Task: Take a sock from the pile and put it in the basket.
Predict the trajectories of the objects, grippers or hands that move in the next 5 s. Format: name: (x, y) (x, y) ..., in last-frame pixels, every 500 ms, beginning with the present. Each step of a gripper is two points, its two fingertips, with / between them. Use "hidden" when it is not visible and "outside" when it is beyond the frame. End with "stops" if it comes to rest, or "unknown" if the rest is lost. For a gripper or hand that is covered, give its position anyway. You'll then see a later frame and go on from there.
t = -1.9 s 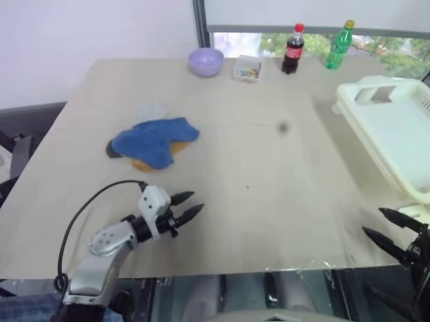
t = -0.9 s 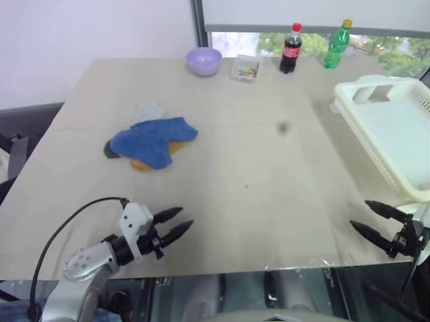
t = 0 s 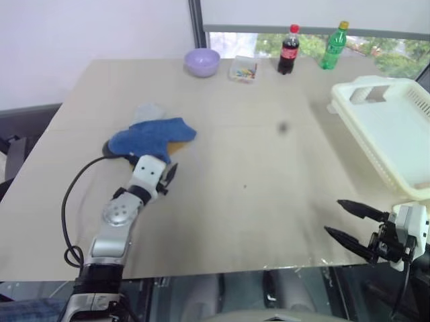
blue sock: (141, 148) (162, 146) (238, 170) (286, 195) (285, 193) (284, 194) (273, 198) (269, 203) (267, 204) (270, 204) (273, 205)
left gripper: (161, 159)/(178, 162) (182, 159)/(189, 162) (255, 182)/(259, 186) (304, 192)/(309, 196) (285, 168)/(293, 178) (272, 167)/(279, 179) (251, 185)/(255, 189) (246, 192)/(250, 196) (242, 195)/(249, 199) (239, 196)/(252, 206) (240, 198)/(253, 209)
right gripper: (324, 226)/(337, 201) (326, 226)/(339, 201) (329, 224)/(343, 200) (328, 222)/(343, 203) (303, 219)/(313, 209) (302, 213)/(305, 211) (306, 205)/(310, 199) (302, 209)/(311, 189) (299, 211)/(311, 184) (299, 210)/(311, 182) (297, 209)/(308, 178)

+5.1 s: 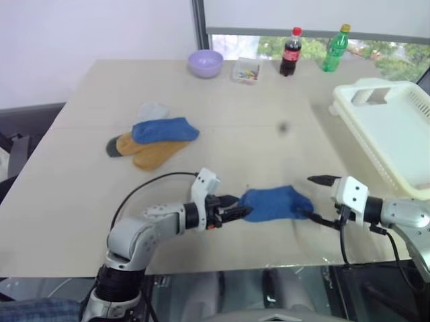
blue sock: (163, 131) (163, 131) (163, 131) (163, 131) (177, 135) (251, 158) (253, 160) (255, 161) (255, 160) (260, 163) (270, 176)
left gripper: (240, 199)/(253, 209) (211, 158)/(226, 167) (193, 136)/(210, 143) (191, 130)/(198, 134) (205, 135)/(209, 139) (284, 162)/(288, 165) (254, 132)/(269, 139) (221, 137)/(236, 145) (223, 147)/(233, 153) (230, 154)/(233, 156) (236, 166)/(239, 169)
right gripper: (296, 209)/(307, 178) (306, 215)/(318, 182) (302, 208)/(316, 178) (307, 207)/(322, 178) (309, 209)/(325, 180) (316, 200)/(336, 178) (298, 176)/(319, 164) (279, 171)/(295, 164) (280, 172)/(286, 169) (287, 173)/(291, 170) (301, 181)/(305, 178)

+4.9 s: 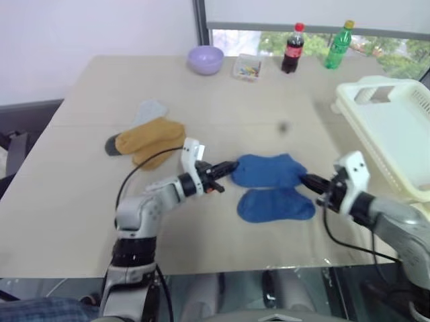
blue sock: (269, 171) (275, 194) (277, 199) (278, 202) (278, 203) stops
left gripper: (236, 162)/(239, 164) (237, 185)/(241, 188) (242, 195)/(245, 197) (244, 198)/(248, 201) (245, 201)/(249, 204) (246, 202)/(252, 207) (248, 202)/(257, 212) (251, 202)/(263, 217) (250, 209)/(262, 221) (247, 215)/(256, 225) (244, 223)/(252, 233)
right gripper: (299, 177)/(303, 174) (311, 197)/(315, 195) (308, 201)/(312, 198) (310, 204)/(319, 197) (299, 204)/(305, 180) (281, 207)/(287, 183) (277, 210)/(282, 186) (273, 213)/(277, 188) stops

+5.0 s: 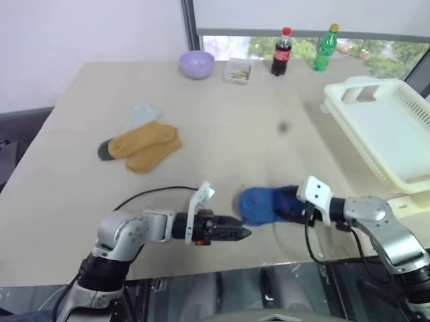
blue sock: (275, 206) (276, 205) (276, 204) (277, 203) (286, 201) (293, 207) (296, 209) (299, 210) (300, 210) (299, 196) (347, 161)
blue sock: (275, 205) (276, 204) (276, 203) (277, 202) (286, 200) (293, 205) (296, 207) (299, 209) (300, 208) (299, 195) (347, 160)
left gripper: (244, 223)/(252, 233) (248, 216)/(254, 221) (252, 208)/(256, 210) (258, 201)/(261, 201) (284, 193)/(286, 193) (292, 195)/(294, 195) (298, 199)/(301, 199) (300, 200)/(303, 200) (300, 200)/(302, 200) (271, 198)/(277, 214) (283, 167)/(293, 192)
right gripper: (275, 212)/(279, 188) (274, 211)/(278, 188) (272, 210)/(277, 187) (272, 209)/(277, 187) (277, 211)/(282, 186) (298, 213)/(302, 179) (295, 208)/(308, 183) (298, 213)/(316, 195) (303, 215)/(310, 210) (302, 200)/(307, 198) (351, 165)/(355, 162)

